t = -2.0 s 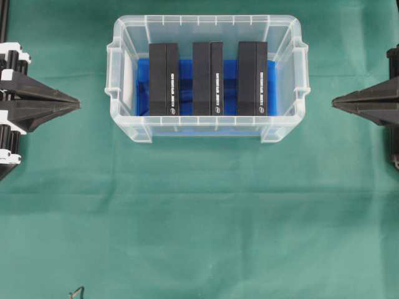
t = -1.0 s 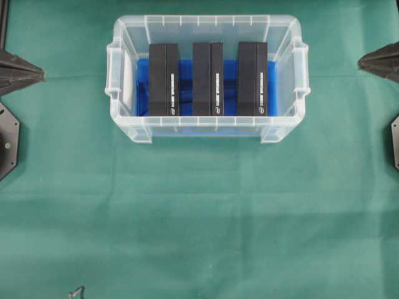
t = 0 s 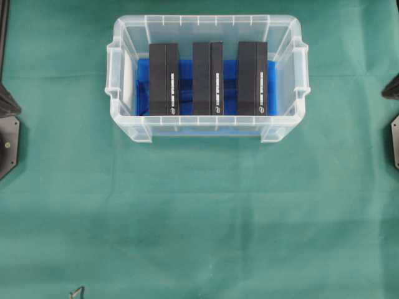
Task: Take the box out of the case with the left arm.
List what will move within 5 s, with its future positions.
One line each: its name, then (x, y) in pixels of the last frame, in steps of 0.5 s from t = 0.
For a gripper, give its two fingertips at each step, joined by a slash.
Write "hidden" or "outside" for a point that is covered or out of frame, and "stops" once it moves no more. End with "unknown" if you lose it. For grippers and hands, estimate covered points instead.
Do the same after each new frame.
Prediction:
robot's left gripper: (16, 109)/(16, 114) (6, 112)/(6, 117) (3, 109)/(7, 110) (6, 103)/(11, 104) (12, 62)/(16, 62) (13, 50)/(17, 51) outside/(41, 55) outside/(41, 55) outside/(50, 55) (53, 46)/(106, 50) (117, 49)/(171, 53)
robot's right gripper: (391, 101)/(392, 99) outside outside outside outside outside outside outside outside outside outside

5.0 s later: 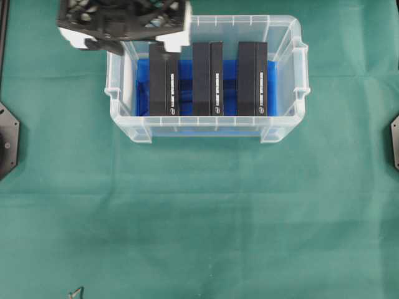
robot's left gripper: (114, 49)/(168, 53) (170, 46)/(222, 49) (185, 45)/(237, 49) (188, 46)/(239, 50) (188, 45)/(239, 50) (187, 46)/(239, 50) (187, 52)/(236, 58) (187, 63)/(233, 69) (187, 66)/(232, 71) (186, 70)/(228, 74) (187, 77)/(227, 82)

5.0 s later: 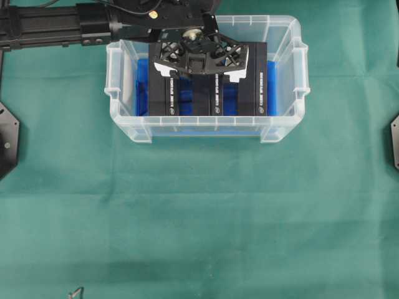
black camera box: (208, 81) (206, 81) (205, 81) (205, 72) (215, 49) (209, 37) (209, 38) (209, 38) (209, 39) (209, 43) (217, 98)
robot's left gripper: (186, 77)/(227, 81) (193, 79)/(223, 81) (192, 80)/(222, 82) (189, 65)/(222, 65) (199, 33)/(238, 33) (191, 16)/(233, 15) (191, 16)/(233, 15) (191, 16)/(233, 15) (191, 16)/(233, 16) (192, 19)/(234, 19) (200, 73)/(243, 74)

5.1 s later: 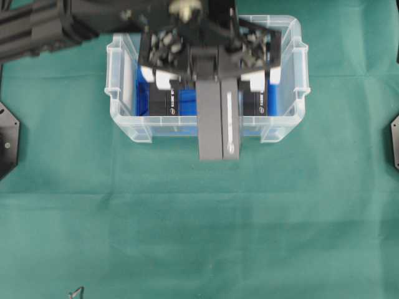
black camera box: (218, 111) (214, 185) (214, 192) (213, 201) (207, 213) (201, 210) (201, 206) stops
robot's left gripper: (199, 87)/(243, 88) (193, 154)/(238, 156) (192, 160)/(236, 162) (197, 177)/(236, 179) (189, 206)/(223, 208) (182, 206)/(214, 208) (177, 205)/(217, 207) (176, 201)/(220, 203) (175, 196)/(220, 198) (181, 174)/(232, 179) (178, 161)/(233, 167)

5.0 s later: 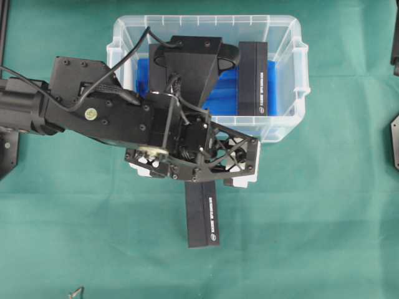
robot's left gripper: (179, 161)/(233, 167) (156, 164)/(210, 171) (75, 160)/(129, 166) (12, 148)/(61, 154) (14, 137)/(63, 141) (19, 82)/(67, 85) (20, 67)/(69, 69) (21, 68)/(70, 70) (28, 67)/(77, 69) (82, 61)/(132, 63) (141, 61)/(190, 65)

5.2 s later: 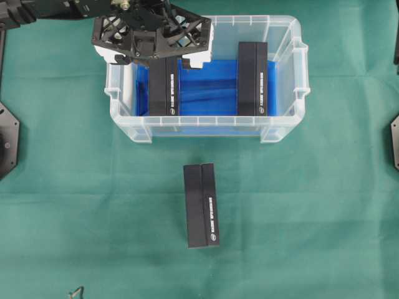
black camera box: (164, 82) (164, 82) (164, 82) (164, 82) (164, 82) (164, 82) (164, 82) (164, 82) (164, 82) (167, 78) (170, 74)
robot's left gripper: (142, 61)/(191, 64) (141, 62)/(190, 66) (139, 63)/(188, 67) (138, 64)/(187, 68) (135, 72)/(182, 76) (137, 81)/(180, 84) (142, 84)/(185, 87) (144, 87)/(186, 90) (151, 89)/(182, 90) (152, 89)/(183, 90) (153, 80)/(187, 81)

